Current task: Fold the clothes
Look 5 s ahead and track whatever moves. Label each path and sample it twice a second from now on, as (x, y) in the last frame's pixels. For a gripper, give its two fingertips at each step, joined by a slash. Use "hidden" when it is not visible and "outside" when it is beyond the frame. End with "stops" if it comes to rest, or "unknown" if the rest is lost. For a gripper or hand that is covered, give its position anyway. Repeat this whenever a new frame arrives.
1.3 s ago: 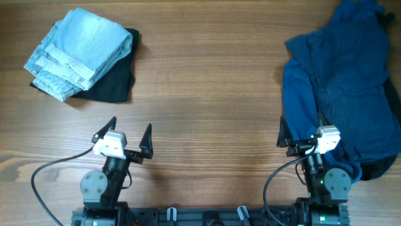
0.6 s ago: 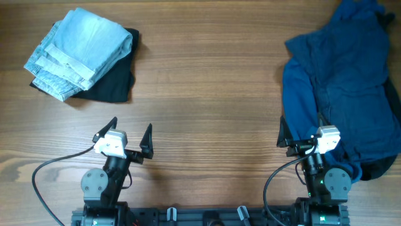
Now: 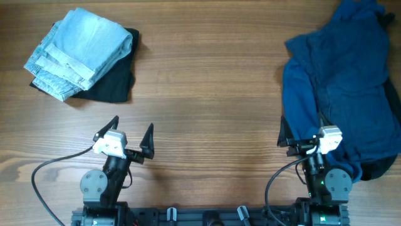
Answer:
navy blue shorts: (350, 85) (350, 85) (350, 85) (341, 85) (295, 84) (250, 83) (212, 83) (199, 86) (187, 88) (184, 83) (181, 78)
robot's left gripper: (119, 117)/(151, 124) (117, 69)/(149, 69) (144, 77)/(169, 73) (151, 70)/(162, 69) (145, 56)/(162, 57) (144, 55)/(168, 62) (165, 59)/(182, 71) (198, 68)/(198, 68) (174, 31)/(174, 31) (156, 19)/(156, 19) (153, 19)/(153, 19)
robot's right gripper: (284, 116)/(317, 113) (292, 73)/(324, 79) (323, 90)/(347, 103) (330, 97)/(330, 97) (277, 30)/(278, 30) (226, 55)/(226, 55) (221, 63)/(221, 63) (218, 66)/(221, 63) (214, 66)/(239, 55) (159, 99)/(187, 94) (167, 105)/(174, 104)

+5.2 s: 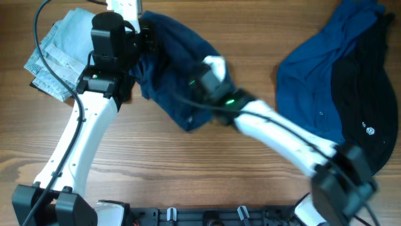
navy blue shorts: (180, 70) (194, 77) (208, 84) (216, 88) (216, 88) (216, 88) (214, 86) (211, 84) (208, 82) (206, 82) (199, 88)
robot's left gripper: (152, 19)/(152, 19) (133, 40)/(133, 40) (122, 57)/(122, 57) (162, 22)/(170, 23) (143, 38)/(174, 40) (152, 117)/(173, 115) (162, 133)/(176, 133) (157, 67)/(157, 67) (133, 113)/(160, 107) (157, 107)/(161, 106) (127, 123)/(128, 122)
robot's right gripper: (203, 85)/(203, 85) (288, 58)/(288, 58) (289, 70)/(289, 70) (259, 26)/(264, 26) (262, 34)/(288, 35) (260, 42)/(286, 42) (261, 41)/(286, 40) stops

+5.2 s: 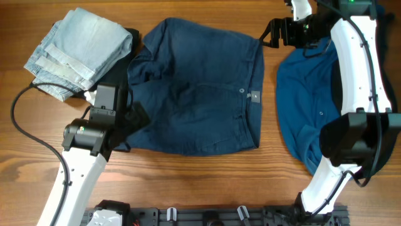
navy blue shorts: (195, 91) (195, 91) (195, 91) (195, 91) (203, 93) (208, 92) (211, 86) (215, 82) stops
robot's left gripper: (111, 131)/(141, 115) (115, 138)/(146, 124) (116, 140)/(143, 127) (122, 157)/(141, 144) (140, 145)/(140, 145) (132, 111)/(132, 111) (158, 40)/(158, 40) (167, 38)/(167, 38) (155, 73)/(181, 73) (152, 76)/(179, 76) (152, 76)/(179, 76)
robot's right gripper: (261, 41)/(286, 42) (270, 106)/(302, 110) (238, 134)/(260, 131) (230, 140)/(245, 137) (253, 135)/(253, 135) (268, 145)/(268, 145) (275, 86)/(275, 86) (276, 69)/(277, 70) (266, 84)/(290, 95) (259, 114)/(274, 124) (260, 91)/(272, 101)

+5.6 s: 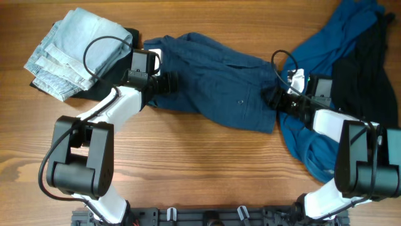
navy blue shorts: (215, 83) (220, 94) (227, 98) (205, 95) (190, 92) (188, 90) (188, 89) (194, 89) (204, 85) (149, 33) (101, 24)
robot's left gripper: (152, 80)/(178, 79) (153, 82)/(174, 81) (174, 87)/(174, 87) (176, 89)/(176, 89) (172, 89)/(173, 89) (155, 78)/(159, 78) (138, 70)/(158, 68) (160, 80)/(177, 81) (186, 79)/(186, 79) (133, 9)/(133, 9) outside
robot's right gripper: (260, 94)/(270, 98) (273, 107)/(273, 107) (284, 101)/(284, 101) (229, 80)/(229, 80) (194, 83)/(194, 83) (174, 78)/(195, 73) (212, 72)/(235, 73) (224, 73)/(248, 70) (236, 71)/(261, 70) (249, 66)/(276, 69) (248, 69)/(275, 72)

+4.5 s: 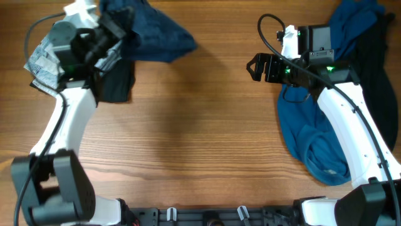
navy blue shorts: (149, 33) (101, 24) (82, 32) (73, 44) (74, 46) stops
robot's left gripper: (133, 9)/(133, 9) outside (75, 0)/(75, 0) (49, 65)/(53, 42) (34, 29)/(63, 21) (56, 42)/(84, 36) (38, 25)/(69, 16) (53, 44)/(87, 36) stops
robot's right gripper: (249, 66)/(276, 69) (248, 69)/(275, 72) (248, 70)/(275, 73) (248, 64)/(275, 67) (248, 64)/(275, 66) (248, 71)/(275, 71) (257, 47)/(287, 43) (329, 23)/(388, 10) (291, 77)/(328, 79) (271, 114)/(306, 101) (270, 122)/(303, 113)

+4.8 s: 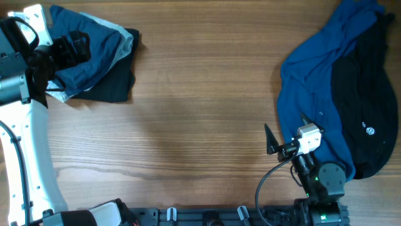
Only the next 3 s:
robot's left gripper: (54, 45)/(88, 37) (54, 45)/(88, 38) (57, 53)/(92, 45) (118, 106)/(150, 113) (115, 117)/(147, 124) stops

